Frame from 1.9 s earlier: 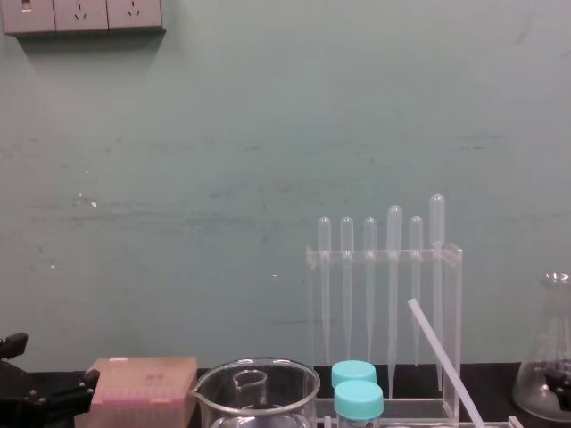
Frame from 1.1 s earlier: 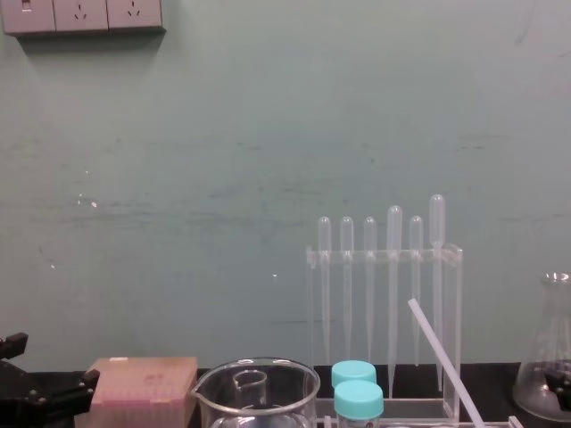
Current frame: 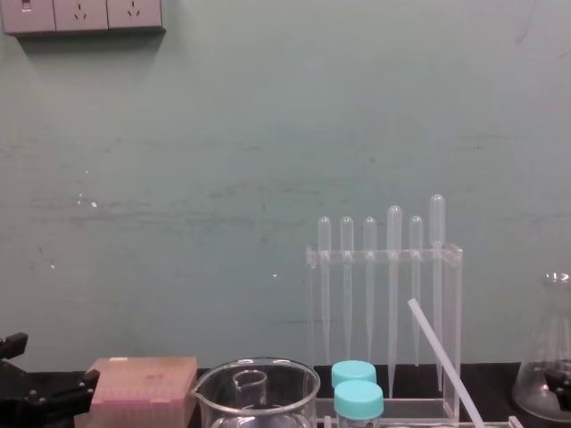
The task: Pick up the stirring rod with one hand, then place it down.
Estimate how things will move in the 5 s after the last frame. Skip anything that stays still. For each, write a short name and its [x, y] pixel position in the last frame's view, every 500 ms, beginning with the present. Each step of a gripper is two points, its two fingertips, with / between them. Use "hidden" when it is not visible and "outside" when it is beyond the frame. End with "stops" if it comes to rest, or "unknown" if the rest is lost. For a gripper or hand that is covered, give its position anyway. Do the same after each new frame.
white plastic stirring rod: [469, 407] [469, 407] [469, 407] [469, 407] [469, 407] [469, 407] [470, 402] [471, 378] [470, 335] [464, 249] [477, 283]
right gripper: [547, 376]/[569, 343] [547, 332]/[569, 304] [491, 336]/[521, 312] [421, 351]/[458, 332] [396, 356]/[431, 341] [401, 354]/[428, 343] [407, 346]/[426, 338] [414, 315]/[427, 310] [422, 266]/[429, 262] [430, 175]/[440, 169] [440, 211]/[450, 204]

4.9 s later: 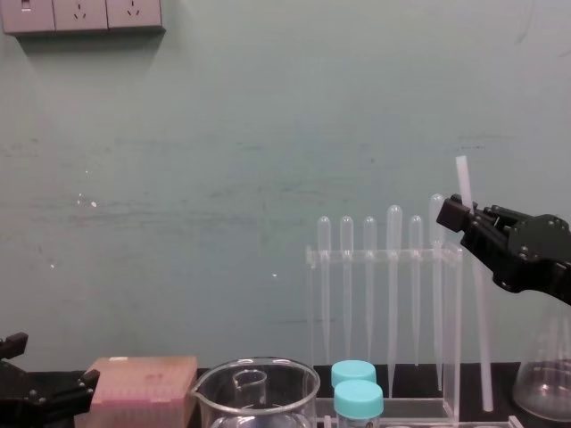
white plastic stirring rod: [477, 284] [475, 280] [474, 276] [474, 276] [474, 276] [474, 276] [474, 276] [474, 276] [482, 270] [487, 273] [479, 316]
right gripper: [441, 212]/[451, 205] [439, 208]/[449, 201] [437, 205]/[447, 198] [437, 204]/[447, 197] [437, 204]/[447, 197] [437, 204]/[447, 197] [437, 204]/[447, 197] [437, 204]/[447, 197] [445, 196]/[455, 190] [448, 199]/[458, 193] [435, 247]/[445, 240]

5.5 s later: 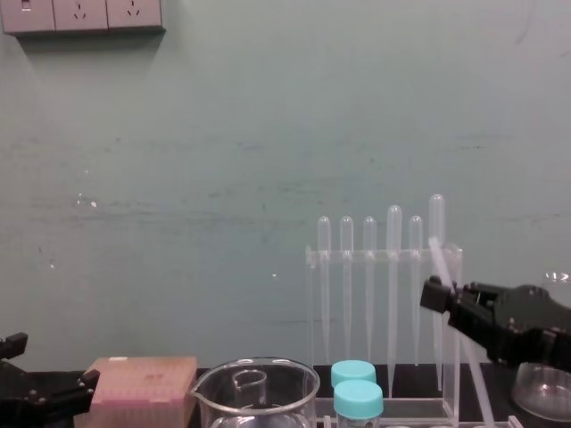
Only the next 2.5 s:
white plastic stirring rod: [471, 358] [471, 378] [468, 385] [466, 403] stops
right gripper: [423, 294]/[431, 287] [421, 315]/[429, 307] [417, 324]/[428, 314] [405, 329]/[429, 307] [403, 298]/[440, 269] [479, 291]/[528, 261]

